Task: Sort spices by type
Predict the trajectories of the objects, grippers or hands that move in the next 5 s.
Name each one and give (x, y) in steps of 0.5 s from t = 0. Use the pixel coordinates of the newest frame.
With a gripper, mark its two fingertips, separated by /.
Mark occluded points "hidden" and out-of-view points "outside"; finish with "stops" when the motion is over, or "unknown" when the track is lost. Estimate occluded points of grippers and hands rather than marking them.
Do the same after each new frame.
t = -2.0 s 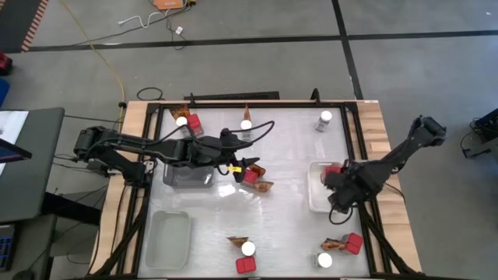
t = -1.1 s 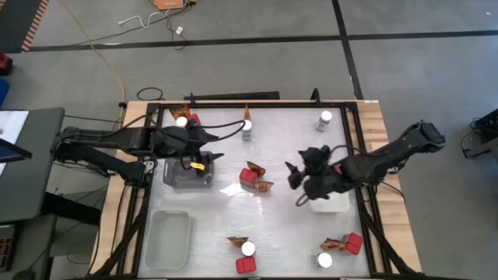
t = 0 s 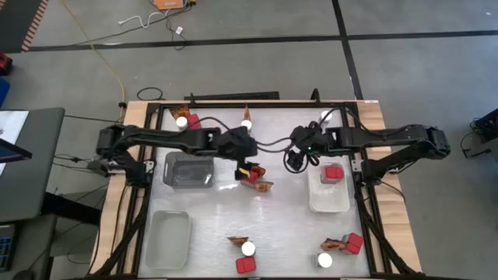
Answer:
orange spice packet: (256, 170) (256, 170) (256, 170) (257, 169) (226, 151) (195, 149) (176, 160) stops
robot's left gripper: (259, 149)/(259, 163) (257, 157)/(254, 171) (256, 162)/(254, 170) (255, 164)/(254, 164) (230, 143)/(230, 143) (184, 148)/(184, 148) (173, 157)/(173, 157) (173, 158)/(173, 158) (175, 156)/(175, 156) (174, 156)/(176, 158) (173, 156)/(177, 161)
robot's right gripper: (285, 151)/(293, 138) (291, 152)/(301, 140) (296, 154)/(308, 143) (301, 149)/(313, 139) (302, 147)/(314, 137) (301, 144)/(313, 134) (297, 139)/(309, 130) (295, 136)/(307, 128) (290, 141)/(303, 132) (287, 140)/(299, 131) (286, 134)/(298, 125)

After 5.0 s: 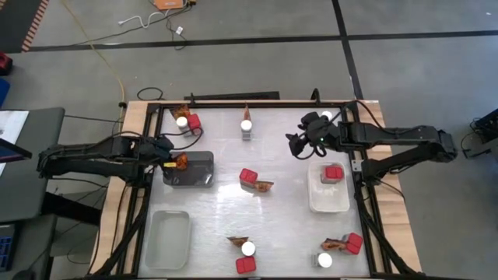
white-capped spice jar: (246, 130) (246, 130) (246, 130) (246, 130) (246, 130) (246, 130) (246, 131) (245, 141) (263, 158) (268, 169) (267, 169)
robot's left gripper: (173, 155)/(177, 160) (174, 153)/(178, 158) (176, 150)/(179, 155) (176, 148)/(180, 154) (176, 148)/(179, 154) (176, 148)/(179, 153) (176, 148)/(179, 153) (190, 142)/(194, 148) (236, 149)/(238, 163) (268, 161)/(268, 175) (271, 162)/(272, 177)
robot's right gripper: (285, 135)/(298, 126) (279, 132)/(290, 121) (267, 137)/(276, 124) (250, 127)/(256, 112) (242, 130)/(242, 115) (244, 136)/(244, 122) (245, 138)/(246, 130) (247, 146)/(247, 136) (274, 169)/(274, 157) (271, 176)/(272, 163) (270, 177)/(270, 165)

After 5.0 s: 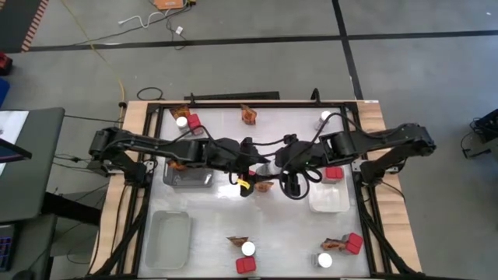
white-capped spice jar: (267, 169) (265, 168) (264, 163) (263, 162) (251, 142) (254, 141) (258, 140) (258, 139) (258, 138) (258, 140) (257, 145)
robot's left gripper: (271, 162)/(272, 177) (267, 159)/(268, 173) (264, 161)/(265, 175) (265, 160)/(266, 171) (253, 143)/(254, 154) (255, 134)/(257, 146) (263, 141)/(263, 153) (263, 139)/(263, 151) (263, 140)/(263, 152) (263, 140)/(263, 152) (261, 141)/(262, 156)
robot's right gripper: (270, 177)/(270, 165) (268, 176)/(268, 164) (265, 170)/(266, 158) (269, 175)/(270, 154) (292, 172)/(297, 155) (270, 163)/(274, 150) (258, 157)/(262, 139) (258, 164)/(260, 145) (257, 159)/(260, 140) (258, 155)/(259, 143) (258, 159)/(259, 147)

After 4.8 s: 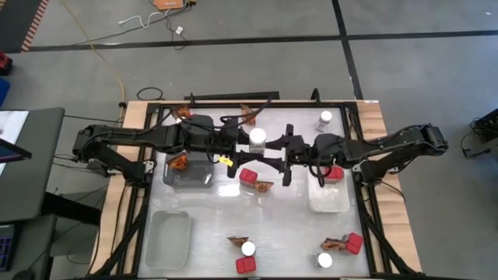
white-capped spice jar: (258, 142) (256, 148) (255, 152) (255, 153) (256, 154) (256, 155) (249, 154) (226, 162) (190, 188) (167, 213) (162, 223)
robot's left gripper: (262, 142)/(263, 155) (256, 144)/(258, 159) (248, 136)/(250, 151) (255, 141)/(256, 157) (257, 147)/(257, 162) (258, 150)/(258, 160) (252, 149)/(252, 161) (225, 149)/(227, 161) (188, 176)/(190, 188) (166, 212)/(166, 225) (165, 218)/(164, 230)
robot's right gripper: (258, 157)/(259, 145) (259, 162)/(260, 150) (260, 165)/(262, 153) (261, 166)/(262, 155) (262, 167)/(263, 156) (263, 168)/(264, 156) (263, 170)/(265, 156) (271, 175)/(275, 160) (268, 178)/(274, 167) (265, 179)/(270, 169) (267, 189)/(271, 178)

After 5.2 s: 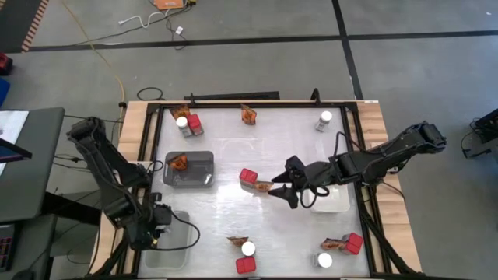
robot's left gripper: (165, 220)/(164, 232) (166, 219)/(164, 230) (167, 219)/(166, 231) (166, 219)/(164, 231) (166, 218)/(164, 231) (166, 220)/(164, 232) (165, 218)/(164, 234) (163, 220)/(161, 237) (156, 207)/(160, 224) (175, 196)/(185, 208) (191, 170)/(205, 173)
robot's right gripper: (268, 193)/(272, 181) (268, 192)/(272, 181) (267, 192)/(271, 181) (266, 191)/(270, 180) (266, 191)/(270, 180) (267, 193)/(270, 181) (267, 193)/(270, 181) (267, 193)/(270, 181) (268, 193)/(272, 182) (279, 206)/(283, 192) (306, 193)/(308, 176)

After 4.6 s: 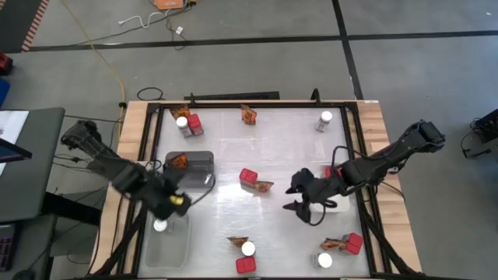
robot's left gripper: (180, 189)/(191, 199) (192, 164)/(206, 167) (182, 127)/(197, 126) (177, 119)/(191, 117) (176, 124)/(190, 124) (179, 123)/(193, 122) (183, 111)/(196, 110) (180, 115)/(194, 114) (182, 117)/(196, 115) (183, 119)/(196, 118) (181, 120)/(194, 119)
robot's right gripper: (283, 207)/(286, 192) (306, 192)/(308, 176) (302, 186)/(305, 172) (301, 175)/(305, 162) stops

